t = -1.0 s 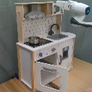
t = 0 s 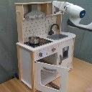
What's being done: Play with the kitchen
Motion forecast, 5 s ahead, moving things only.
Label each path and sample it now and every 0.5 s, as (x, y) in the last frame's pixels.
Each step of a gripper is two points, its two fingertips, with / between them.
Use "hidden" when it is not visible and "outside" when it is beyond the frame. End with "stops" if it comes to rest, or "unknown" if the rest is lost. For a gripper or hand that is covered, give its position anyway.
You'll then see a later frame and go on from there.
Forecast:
gripper: (53, 1)/(57, 3) (52, 1)/(56, 3) (51, 1)/(56, 4) (51, 1)/(55, 5) (50, 2)/(55, 6) (51, 2)/(55, 8) (52, 2)/(55, 8) (53, 2)/(56, 9) (54, 2)/(56, 9) (54, 2)/(56, 10) (54, 4)/(54, 12)

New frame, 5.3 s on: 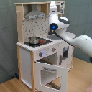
white toy microwave door: (58, 9) (58, 9) (58, 9) (58, 9) (58, 9) (58, 9) (59, 9) (60, 9) (61, 9) (62, 9) hidden
gripper: (54, 4)/(54, 12) (54, 6)/(54, 10) (54, 8)/(54, 8) (52, 8)/(52, 8) (52, 11)/(52, 11) (51, 9)/(51, 9) (52, 7)/(52, 7) (57, 7)/(57, 7) (60, 7)/(60, 7) (62, 9)/(62, 9) (65, 10)/(65, 10)

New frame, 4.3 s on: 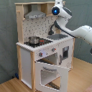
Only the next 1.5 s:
gripper: (62, 8)/(62, 8) (64, 9)/(64, 9) (67, 9)/(67, 9) (67, 9)/(67, 9)

